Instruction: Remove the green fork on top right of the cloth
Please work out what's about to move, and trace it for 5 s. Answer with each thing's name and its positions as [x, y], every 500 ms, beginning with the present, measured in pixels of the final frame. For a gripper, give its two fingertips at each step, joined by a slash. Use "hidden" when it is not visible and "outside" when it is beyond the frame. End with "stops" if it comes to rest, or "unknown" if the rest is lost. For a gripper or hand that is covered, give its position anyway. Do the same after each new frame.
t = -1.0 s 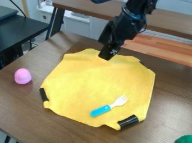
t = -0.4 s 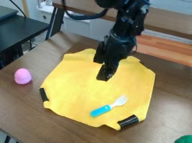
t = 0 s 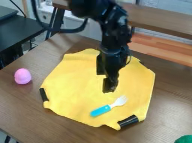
white fork with teal handle: [109, 107] [109, 107] [109, 107] [109, 107] [109, 107] [109, 108] [110, 112] [113, 118] [115, 123] [84, 137] [66, 140]
black robot gripper: [100, 74]/[107, 92] [104, 89]/[113, 105] [107, 99]/[116, 116] [106, 100]/[114, 117] [104, 103]/[111, 117] [103, 107]/[108, 116] [105, 112]/[107, 118] [107, 118]/[109, 123] [109, 123]/[112, 129] [74, 135]/[73, 140] [59, 136]/[55, 142]

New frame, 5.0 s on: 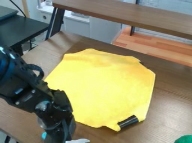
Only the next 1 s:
white fork with teal handle: [66, 140] [68, 135] [68, 134]
black robot gripper: [59, 136]/[55, 142] [66, 130]/[52, 142] [72, 118]/[52, 135]

